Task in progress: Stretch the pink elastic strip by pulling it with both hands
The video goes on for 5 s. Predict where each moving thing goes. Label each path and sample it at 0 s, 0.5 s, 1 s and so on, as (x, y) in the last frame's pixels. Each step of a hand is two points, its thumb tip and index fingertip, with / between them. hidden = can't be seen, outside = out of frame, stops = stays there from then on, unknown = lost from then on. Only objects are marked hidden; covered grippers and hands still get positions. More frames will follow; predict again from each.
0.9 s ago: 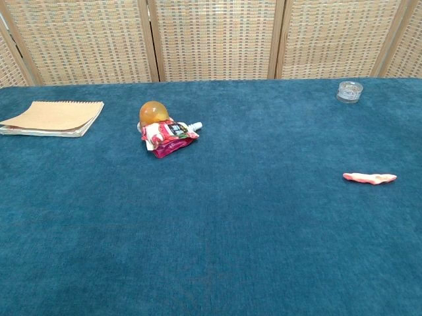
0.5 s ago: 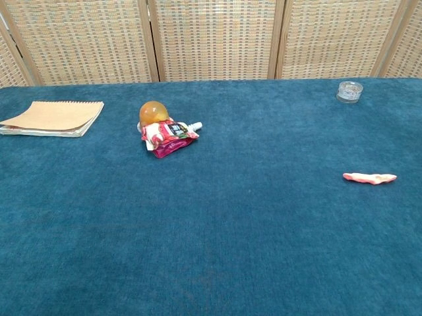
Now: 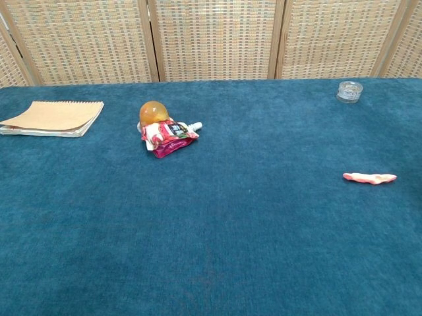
pink elastic strip: (370, 178) (370, 178) (370, 178) (370, 178) (370, 178) (371, 178) (351, 172) (293, 158) (205, 151) (184, 156) (183, 154)
left hand: outside outside outside outside outside outside outside (0, 144)/(30, 93) (107, 152)/(136, 109) (152, 158)/(168, 127) (169, 164)/(182, 138)
right hand: outside (400, 178)/(374, 144) (378, 189)/(362, 168) (383, 185)/(372, 172) (381, 185)/(373, 174) (380, 184)/(377, 176) (359, 179)/(357, 171) (303, 165)/(300, 156) (218, 159)/(218, 150) (196, 165)/(197, 157) (195, 164)/(197, 155)

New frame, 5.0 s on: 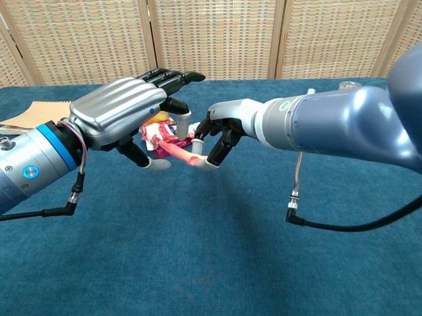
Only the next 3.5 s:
pink elastic strip: (183, 154) (183, 152) (184, 151) (186, 151) (189, 149) (190, 139) (185, 118) (181, 102)
left hand: (169, 165)/(182, 138) (172, 155)/(181, 136) (174, 152)/(180, 138) (177, 150)/(182, 139) (178, 148)/(182, 139) (161, 135)/(164, 126) (121, 107)/(124, 99) (91, 86)/(93, 78)
right hand: (195, 164)/(196, 155) (197, 161)/(198, 154) (198, 163)/(198, 155) (199, 164)/(199, 156) (202, 161)/(203, 153) (215, 150)/(215, 142) (242, 135)/(242, 128) (262, 124)/(262, 118)

